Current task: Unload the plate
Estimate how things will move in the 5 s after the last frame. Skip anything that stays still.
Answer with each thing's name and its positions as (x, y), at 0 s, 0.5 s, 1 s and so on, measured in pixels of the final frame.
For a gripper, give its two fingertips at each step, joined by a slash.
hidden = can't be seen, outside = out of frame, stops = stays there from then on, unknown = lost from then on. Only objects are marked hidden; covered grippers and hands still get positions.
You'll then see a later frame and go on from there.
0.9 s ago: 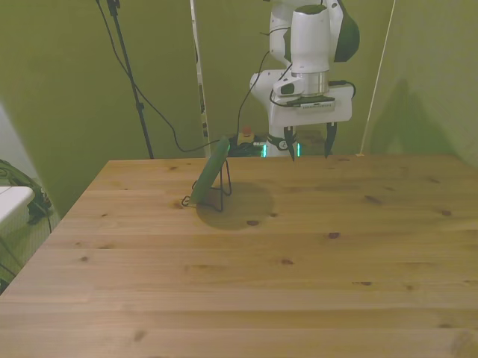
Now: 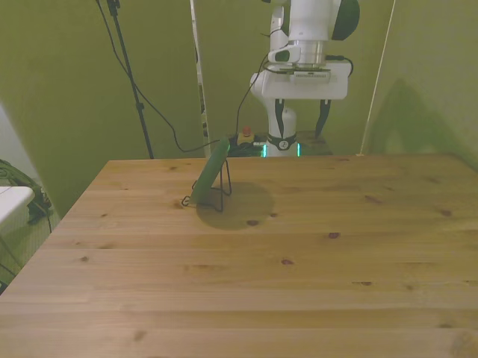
gripper: (284, 137)/(316, 137) (250, 109)/(282, 112) (206, 110)/(236, 114) (204, 119)/(238, 123) (207, 127)/(241, 127) (206, 133)/(238, 128) (216, 141)/(248, 134) (219, 145)/(250, 137) (220, 145)/(246, 138) (226, 146)/(236, 144) (230, 145)/(231, 144)

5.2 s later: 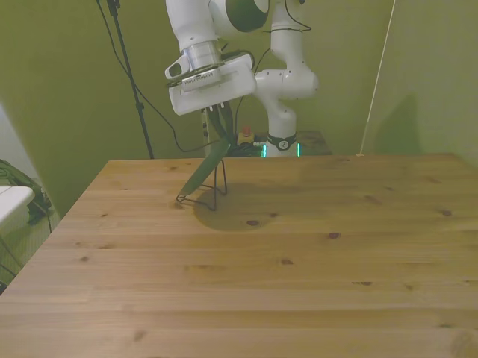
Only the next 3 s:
green plate: (205, 167) (208, 139) (225, 153) (253, 193) (275, 229) (275, 243) (268, 240)
gripper: (229, 142)/(229, 142) (231, 123)/(231, 123) (236, 89)/(236, 89) (277, 138)/(277, 138) (315, 211)/(315, 211) (315, 226)/(315, 226) (306, 227)/(307, 227)

